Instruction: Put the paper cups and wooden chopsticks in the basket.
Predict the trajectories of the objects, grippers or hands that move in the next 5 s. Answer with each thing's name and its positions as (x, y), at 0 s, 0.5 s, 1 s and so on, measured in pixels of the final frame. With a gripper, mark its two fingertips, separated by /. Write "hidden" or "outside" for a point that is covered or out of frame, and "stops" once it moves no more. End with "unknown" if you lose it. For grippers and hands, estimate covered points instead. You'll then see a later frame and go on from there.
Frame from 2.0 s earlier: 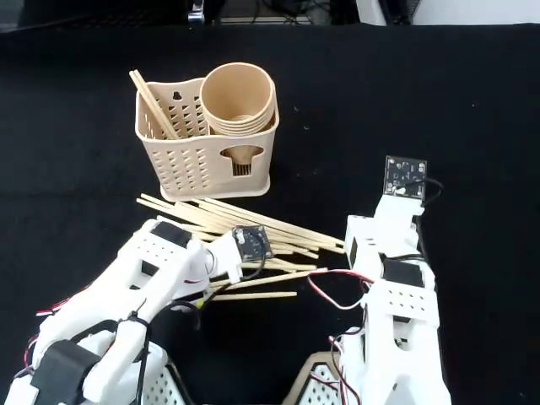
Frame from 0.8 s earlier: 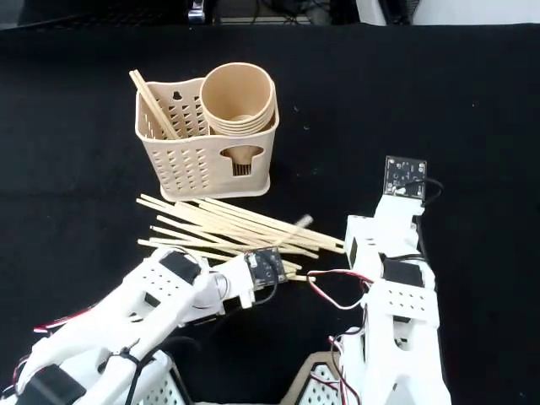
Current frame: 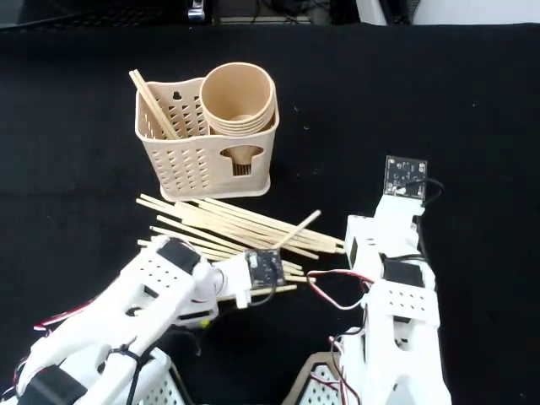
wooden chopstick: (258, 262) (272, 277) (286, 300) (292, 309) stops
left gripper: (205, 291)/(211, 311) (180, 275)/(190, 299) (169, 276)/(179, 302) (166, 278)/(175, 304) (168, 283)/(175, 305) (165, 280)/(173, 303) (166, 276)/(174, 300) (167, 273)/(175, 297) (167, 273)/(175, 297) (169, 270)/(176, 299) (171, 277)/(178, 305)

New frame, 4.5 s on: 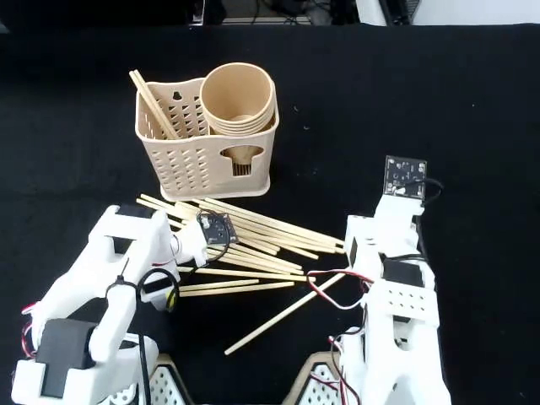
wooden chopstick: (216, 291) (213, 295) (211, 299) (214, 297) (228, 287) (235, 281) (235, 281) (230, 295) (238, 292) stops
wooden chopstick: (181, 289) (180, 297) (180, 305) (185, 308) (197, 303) (205, 305) (205, 303) (208, 305) (210, 299) (205, 289) (211, 289)
left gripper: (169, 270)/(176, 299) (171, 277)/(178, 305) (173, 284)/(179, 310) (178, 287)/(184, 312) (186, 283)/(193, 306) (189, 281)/(198, 305) (171, 277)/(181, 305) (185, 294)/(189, 312) (185, 294)/(189, 308) (180, 287)/(185, 306) (188, 287)/(193, 306)

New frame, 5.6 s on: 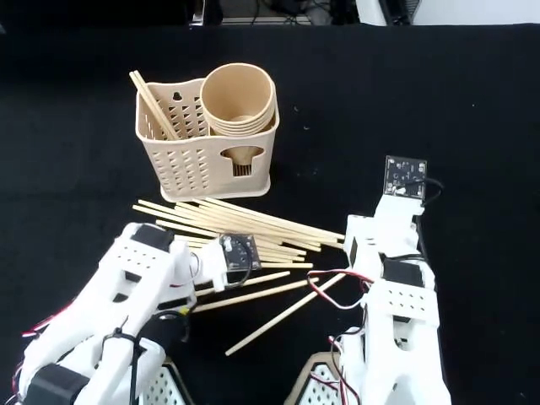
wooden chopstick: (241, 299) (241, 298) (241, 298) (240, 297) (240, 289) stops
left gripper: (191, 287)/(196, 309) (194, 289)/(199, 309) (194, 291)/(199, 309) (195, 288)/(202, 309) (197, 288)/(202, 303) (194, 285)/(199, 301) (195, 283)/(201, 301) (197, 282)/(203, 301) (196, 283)/(202, 299) (194, 289)/(198, 300) (195, 278)/(203, 299)

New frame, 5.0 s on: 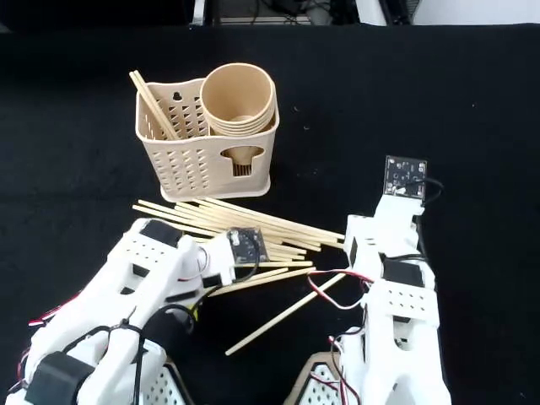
wooden chopstick: (239, 287) (239, 287) (238, 285) (237, 286) (236, 301) (236, 304) (233, 290) (233, 288) (233, 288) (231, 283) (237, 292)
left gripper: (195, 278)/(203, 299) (195, 265)/(209, 293) (207, 275)/(216, 293) (207, 278)/(215, 295) (208, 287)/(215, 308) (210, 289)/(217, 310) (208, 284)/(214, 298) (206, 278)/(214, 295) (205, 271)/(215, 294) (208, 273)/(216, 290) (212, 289)/(217, 302)

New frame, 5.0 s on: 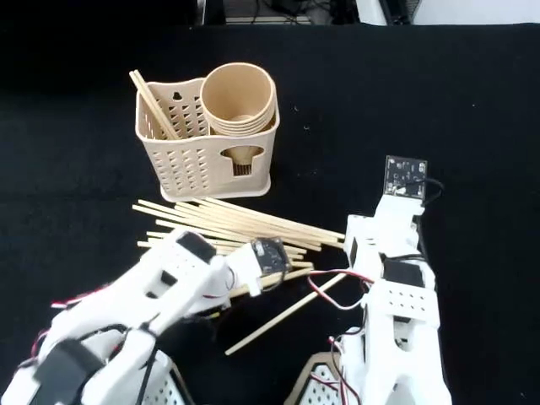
wooden chopstick: (292, 309) (292, 309) (292, 309) (292, 309) (292, 309) (292, 309) (292, 309) (292, 309) (292, 309) (291, 306) (279, 309)
wooden chopstick: (237, 292) (237, 289) (234, 316) (234, 316) (233, 317) (231, 321) (230, 323) (230, 324) (230, 325) (230, 325) (219, 320)
wooden chopstick: (211, 294) (208, 284) (206, 283) (206, 283) (206, 283) (205, 283) (201, 282) (209, 273) (213, 269) stops
left gripper: (212, 289)/(217, 302) (207, 289)/(212, 303) (178, 270)/(186, 281) (111, 259)/(122, 264) (94, 278)/(106, 279) stops
right gripper: (386, 246)/(375, 245) (386, 246)/(375, 245) (385, 246)/(373, 245) (301, 244)/(291, 252) (247, 277)/(238, 301) (234, 285)/(225, 315) (227, 279)/(219, 304) (232, 275)/(225, 298) (237, 301)/(233, 323) (235, 318)/(235, 337) (225, 314)/(225, 326)

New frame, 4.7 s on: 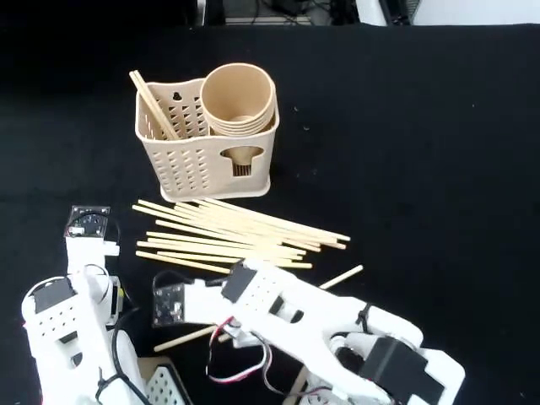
wooden chopstick: (291, 304) (272, 313) (257, 278) (222, 214) (187, 150) (152, 86) (161, 89) (159, 113) (157, 126) stops
wooden chopstick: (229, 325) (213, 317) (205, 272) (176, 196) (148, 120) (119, 44) (140, 47) (154, 83) (165, 115) stops
right gripper: (233, 317)/(233, 334) (220, 312)/(220, 321) (219, 267)/(217, 277) (183, 186)/(178, 195) (147, 104)/(139, 112) (111, 23)/(100, 30) (139, 35)/(127, 41) (168, 70)/(149, 75) (188, 89)/(161, 97) (209, 152)/(188, 164) (230, 214)/(214, 231)

